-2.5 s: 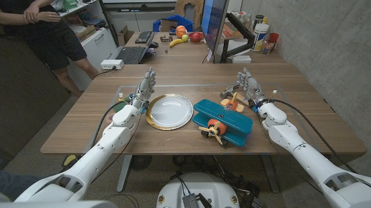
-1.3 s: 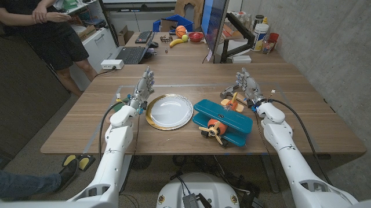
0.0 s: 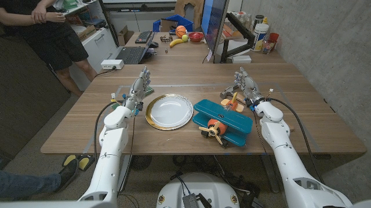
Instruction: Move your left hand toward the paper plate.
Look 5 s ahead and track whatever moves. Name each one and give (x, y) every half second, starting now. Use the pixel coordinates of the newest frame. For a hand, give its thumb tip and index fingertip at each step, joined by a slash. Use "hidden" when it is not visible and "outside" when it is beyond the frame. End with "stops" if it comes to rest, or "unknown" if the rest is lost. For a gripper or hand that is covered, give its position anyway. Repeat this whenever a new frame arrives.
left robot hand: (146, 66)/(148, 71) (146, 66)/(149, 70) (148, 65)/(151, 69) (152, 66)/(153, 69) (155, 67)/(154, 70) (157, 68)/(155, 70) (160, 69)/(156, 71) (163, 70)/(159, 71) (167, 73)/(162, 73) (170, 75)/(164, 75) (173, 77)/(166, 76)

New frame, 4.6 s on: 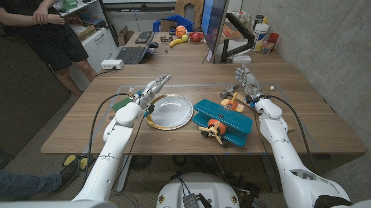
left robot hand: (171, 76)/(165, 75) (173, 77)/(166, 76) (176, 79)/(168, 77) (178, 82)/(170, 79) (180, 84)/(172, 81) (182, 87)/(173, 83) (184, 90)/(175, 84) (185, 93)/(176, 86) (186, 96)/(176, 88) (187, 98)/(177, 90) (187, 101)/(178, 92)
human hand on the left: (47, 17)/(46, 24) (47, 17)/(46, 24) (47, 17)/(46, 24) (47, 17)/(46, 24) (47, 18)/(46, 24) (47, 18)/(46, 25) (47, 18)/(46, 25) (46, 19)/(45, 26) (46, 19)/(43, 27) (45, 21)/(41, 30) (51, 26)/(46, 34)
human hand on the right: (61, 16)/(64, 20) (61, 16)/(64, 21) (63, 17)/(67, 22) (61, 19)/(65, 23) (61, 19)/(65, 24) (61, 20)/(65, 25) (62, 21)/(66, 25) (61, 22)/(66, 26) (60, 23)/(64, 28) (58, 28)/(63, 34) (56, 33)/(60, 37)

